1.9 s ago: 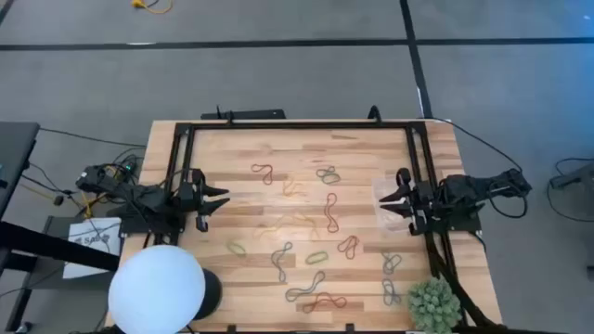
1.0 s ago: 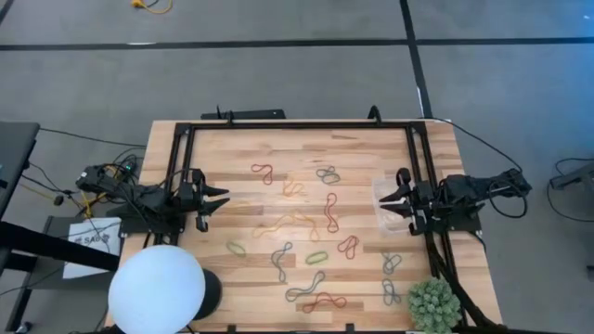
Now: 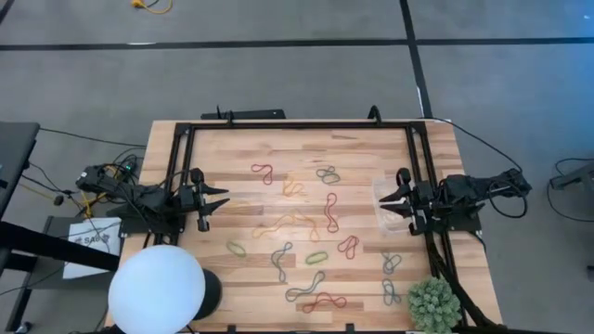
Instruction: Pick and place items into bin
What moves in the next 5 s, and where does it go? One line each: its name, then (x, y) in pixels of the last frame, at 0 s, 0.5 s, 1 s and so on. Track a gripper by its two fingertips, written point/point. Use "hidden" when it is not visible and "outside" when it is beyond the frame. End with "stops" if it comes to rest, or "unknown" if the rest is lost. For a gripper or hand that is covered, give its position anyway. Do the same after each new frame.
robot's left gripper: (230, 193)/(231, 199) (230, 193)/(230, 199) (227, 184)/(229, 190) (218, 164)/(221, 169) (219, 147)/(222, 153) (238, 147)/(242, 153) (246, 150)/(250, 156) (245, 151)/(249, 156) stops
robot's right gripper: (380, 206)/(379, 201) (380, 206)/(379, 201) (380, 206)/(379, 201) (380, 206)/(379, 201) (380, 206)/(379, 202) (382, 203)/(381, 199) (380, 185)/(379, 181) (343, 182)/(344, 177) (317, 175)/(318, 171) (322, 166)/(324, 163) (325, 174)/(326, 171)

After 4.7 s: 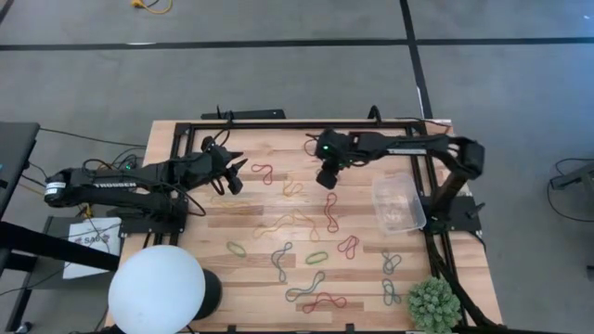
dark teal rubber band: hidden hidden hidden hidden (328, 174) (328, 174) hidden hidden hidden hidden (338, 184)
robot's right gripper: (323, 169)/(324, 165) (324, 176)/(325, 173) (326, 174)/(327, 170) (323, 177)/(324, 174) (328, 169)/(328, 169) (326, 173)/(326, 172) (325, 175)/(325, 169) (321, 174)/(322, 165) (323, 178)/(323, 169) (322, 176)/(322, 176) (349, 179)/(349, 179)

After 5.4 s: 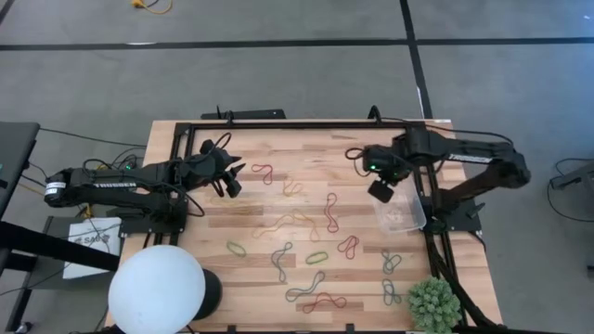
dark teal rubber band: hidden hidden (398, 206) (398, 206) (397, 205) (397, 205) (397, 205) (397, 205) (394, 205) (387, 206) (381, 209)
clear plastic bin: (398, 203) (398, 203) (398, 203) (398, 203) (398, 203) (398, 203) (398, 203) (398, 203) (395, 203) (388, 204) (381, 207)
robot's right gripper: (386, 176)/(387, 176) (402, 191)/(403, 191) (395, 191)/(397, 188) (390, 197)/(392, 193) (379, 236)/(379, 232) (391, 264)/(390, 259) (390, 261)/(392, 257) (391, 258)/(394, 255) (387, 259)/(390, 257) (386, 261)/(390, 259) (377, 269)/(377, 269)

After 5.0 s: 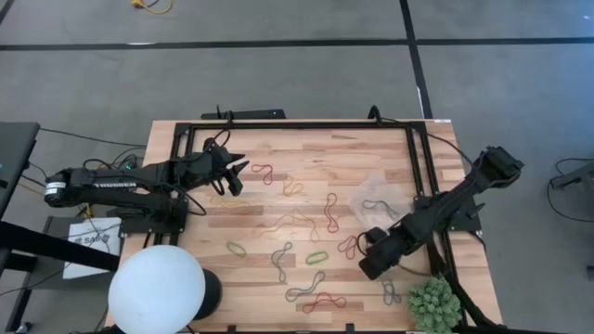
dark teal rubber band: (280, 261) (280, 261) (280, 261) (280, 261) (280, 261) (280, 261) (280, 261) (280, 261) (280, 261) (281, 260) (317, 233)
robot's left gripper: (246, 155)/(249, 161) (246, 156)/(249, 161) (245, 156)/(249, 161) (245, 156)/(249, 162) (245, 156)/(249, 161) (247, 157)/(250, 162) (276, 210)/(275, 214) (286, 240)/(283, 249) (287, 247)/(285, 257) (289, 247)/(289, 250) (318, 227)/(318, 227)
robot's right gripper: (377, 269)/(377, 269) (372, 214)/(372, 214) (376, 190)/(376, 190) (377, 193)/(379, 191) (374, 194)/(378, 189) (373, 176)/(376, 169) (382, 197)/(381, 190) (375, 214)/(373, 208) (380, 225)/(377, 218) stops

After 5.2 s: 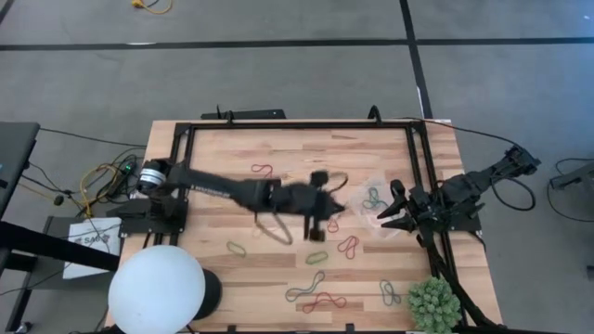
dark teal rubber band: (335, 219) (362, 205) (368, 208) (369, 199) stops
robot's left gripper: (346, 208)/(346, 208) (369, 196)/(369, 196) (379, 198)/(379, 198) (376, 182)/(376, 183) (373, 188)/(373, 192) (371, 197)/(371, 201) (325, 190)/(325, 193) (282, 209)/(282, 212) (291, 250)/(291, 253) stops
robot's right gripper: (381, 225)/(377, 218) (387, 221)/(383, 213) (390, 216)/(386, 209) (390, 216)/(386, 209) (389, 217)/(385, 210) (389, 218)/(385, 210) (384, 222)/(380, 216) (383, 223)/(379, 216) (383, 223)/(379, 216) (380, 213)/(377, 206) (367, 214)/(366, 206)

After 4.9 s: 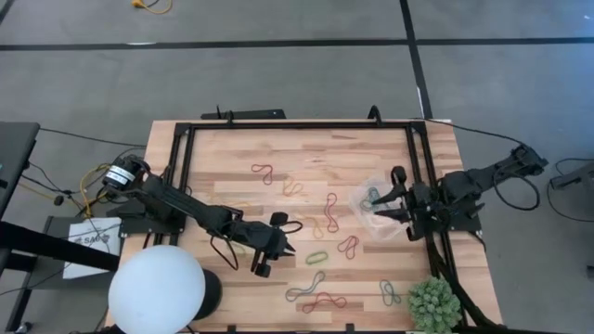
dark teal rubber band: (390, 293) (390, 293) (390, 293) hidden hidden hidden (363, 214) (355, 205) hidden hidden hidden
robot's left gripper: (295, 251)/(295, 254) (295, 247)/(294, 250) (294, 246)/(294, 249) (292, 248)/(292, 251) (292, 248)/(291, 251) (292, 248)/(291, 251) (292, 248)/(291, 251) (292, 248)/(291, 251) (292, 248)/(292, 251) (292, 249)/(292, 251) (297, 274)/(296, 276)
robot's right gripper: (372, 213)/(370, 205) (384, 259)/(384, 252) (394, 288)/(398, 282) (393, 295)/(397, 289) (392, 292)/(395, 286) (380, 294)/(380, 294) (358, 224)/(358, 224) (372, 194)/(372, 194) (374, 196)/(375, 194) (368, 195)/(370, 191) (356, 196)/(358, 190)

